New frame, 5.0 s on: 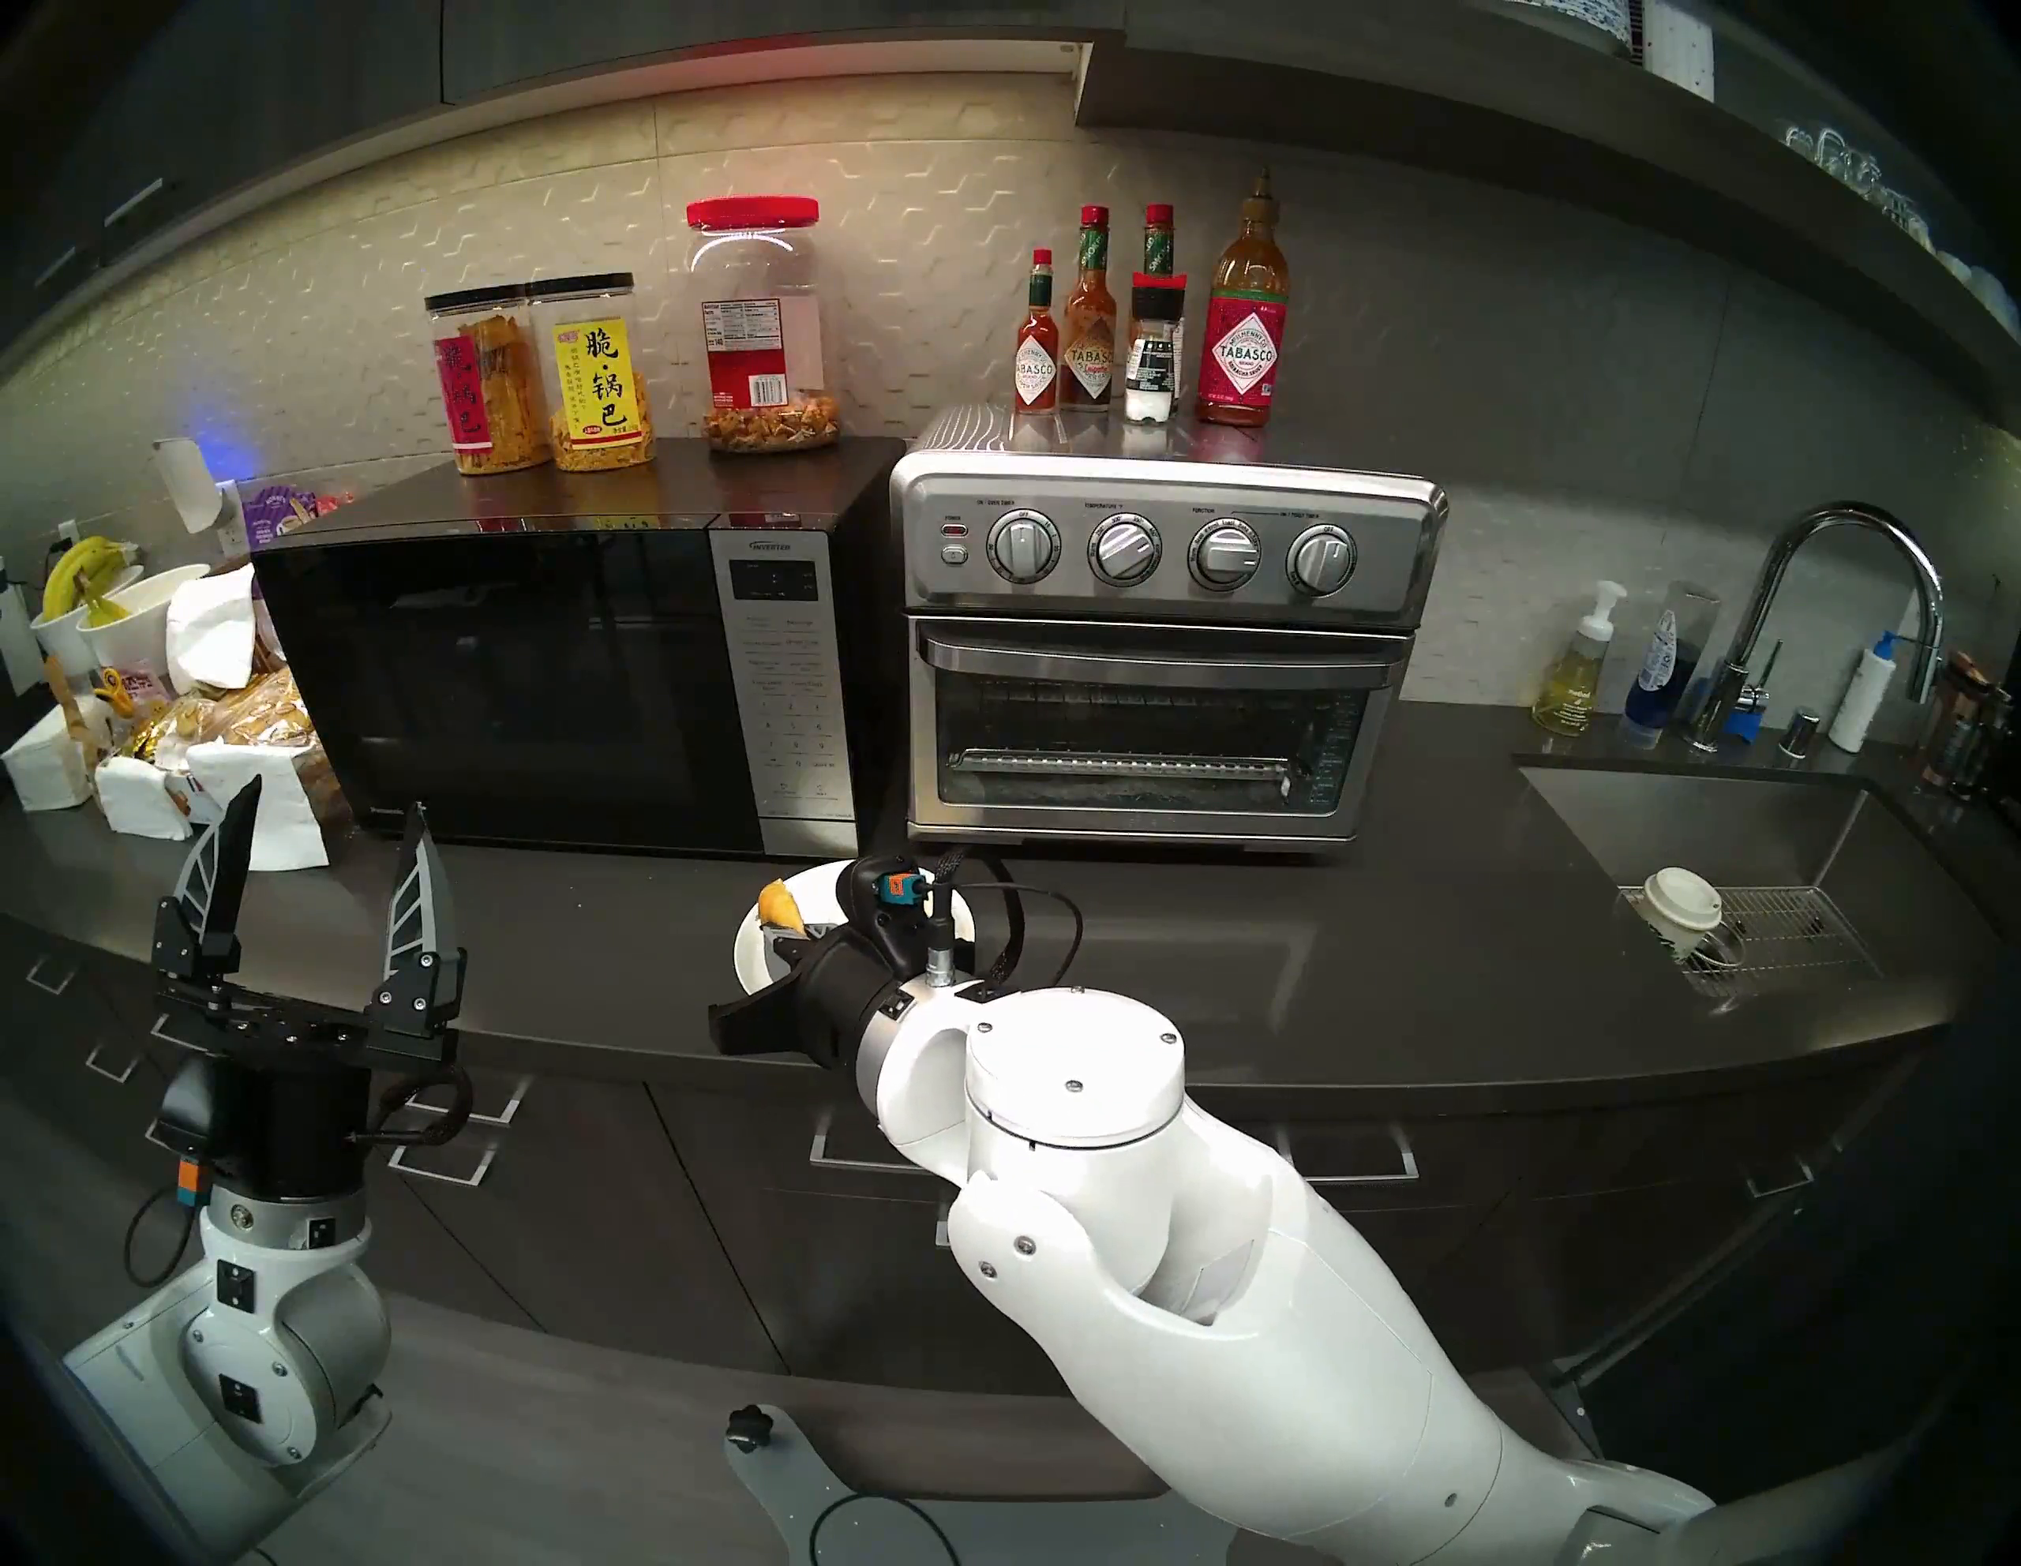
bagel half: [796, 922] [793, 919] [802, 910] [811, 900] [812, 894] [810, 889] [823, 884] [838, 880] [853, 880] [868, 884] [900, 886]
robot's right gripper: [786, 932]/[769, 936] [782, 928]/[770, 930] [791, 912]/[779, 913] [804, 898]/[796, 897] [802, 887]/[794, 886] [798, 878]/[792, 876] [817, 866]/[811, 864] [838, 859]/[833, 857] [858, 851]/[853, 849] [883, 855]/[878, 853] [916, 867]/[898, 859]

